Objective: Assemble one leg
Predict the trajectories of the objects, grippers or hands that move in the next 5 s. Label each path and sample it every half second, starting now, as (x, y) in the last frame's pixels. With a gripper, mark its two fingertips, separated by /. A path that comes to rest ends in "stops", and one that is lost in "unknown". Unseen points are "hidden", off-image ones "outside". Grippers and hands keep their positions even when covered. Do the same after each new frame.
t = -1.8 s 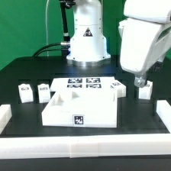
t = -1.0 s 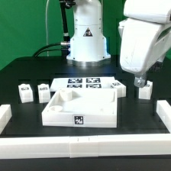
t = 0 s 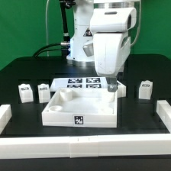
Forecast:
white square tabletop: (82, 107) (82, 107) (82, 107) (82, 109) (81, 111) (81, 111) (111, 116) (123, 118) stops
gripper: (113, 90)/(118, 81) (108, 90)/(111, 81) (79, 101)/(83, 92) (81, 103)/(84, 95) (82, 99)/(83, 98) (82, 99)/(83, 98) (105, 103)/(105, 102) (116, 106)/(116, 105) (117, 110)/(116, 102) (117, 111)/(116, 101) (118, 98)/(119, 89)

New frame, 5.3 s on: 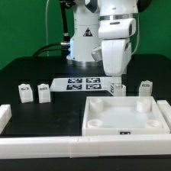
white table leg with marker tags: (146, 90) (146, 90) (146, 90) (146, 90) (146, 90) (146, 90) (146, 90) (146, 90) (145, 90) (144, 88) (145, 77)
gripper: (120, 88)/(123, 81) (114, 89)/(127, 82) (121, 84)/(145, 81) (131, 83)/(155, 82) (129, 83)/(154, 82) (132, 80)/(156, 79) (134, 84)/(158, 84) (134, 89)/(158, 89) (140, 89)/(152, 89) (141, 89)/(151, 89) (140, 74)/(151, 74)

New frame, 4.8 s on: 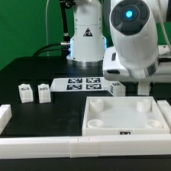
white table leg with marker tags: (144, 86) (146, 65) (146, 68) (146, 64) (147, 67) (148, 78) (158, 95) (158, 101) (156, 104) (156, 105) (156, 105)
gripper: (140, 85)/(151, 86) (142, 64)/(153, 63) (142, 68)/(153, 67) (138, 61)/(151, 60) (139, 69)/(152, 66) (139, 79)/(154, 77) (148, 97)/(164, 95) (149, 103)/(164, 101) (148, 105)/(163, 103) (146, 107)/(161, 105) (143, 110)/(166, 107)

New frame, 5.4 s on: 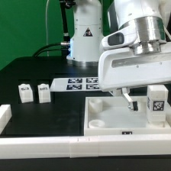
white table leg with marker tags: (157, 106) (157, 106) (157, 106) (155, 105) (153, 105) (154, 105) (158, 106) (161, 106) stops
gripper: (138, 110)/outside (139, 106)/outside (136, 105)/(169, 99) (135, 100)/(169, 94) (144, 99)/(159, 96) (145, 97)/(161, 98) (157, 96)/(168, 102) (155, 94)/outside (147, 98)/outside (144, 105)/outside (154, 104)/(169, 102)

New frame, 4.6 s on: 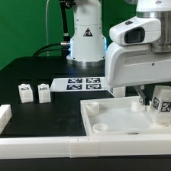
white square tabletop: (125, 120) (125, 120) (129, 119) (130, 121) stops
white table leg with marker tags: (162, 106) (161, 106) (163, 105) (162, 108) (162, 109) (163, 109) (163, 109) (163, 109) (161, 109) (161, 110) (163, 110)
gripper: (146, 105)/outside (154, 104)/(169, 102) (156, 102)/outside (158, 103)/(169, 107) (160, 103)/outside (152, 103)/outside (146, 108)/outside (148, 109)/outside (153, 107)/(169, 106) (157, 106)/(169, 108) (160, 105)/(168, 109)

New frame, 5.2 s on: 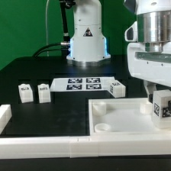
white square tabletop: (130, 122) (130, 122) (130, 122) (130, 122) (130, 122) (130, 122) (130, 122) (130, 122) (130, 122) (130, 122) (126, 122)
white table leg with marker tags: (164, 110) (164, 110) (163, 110) (163, 110) (163, 110) (162, 111) (163, 111) (164, 111) (164, 111) (164, 111) (160, 111)
gripper: (158, 105)/(169, 109) (148, 104)/outside (146, 107)/outside (152, 107)/outside (155, 106)/outside (158, 105)/(169, 109) (158, 105)/(169, 110) (150, 104)/outside (147, 107)/outside (148, 108)/outside (153, 108)/(168, 107)

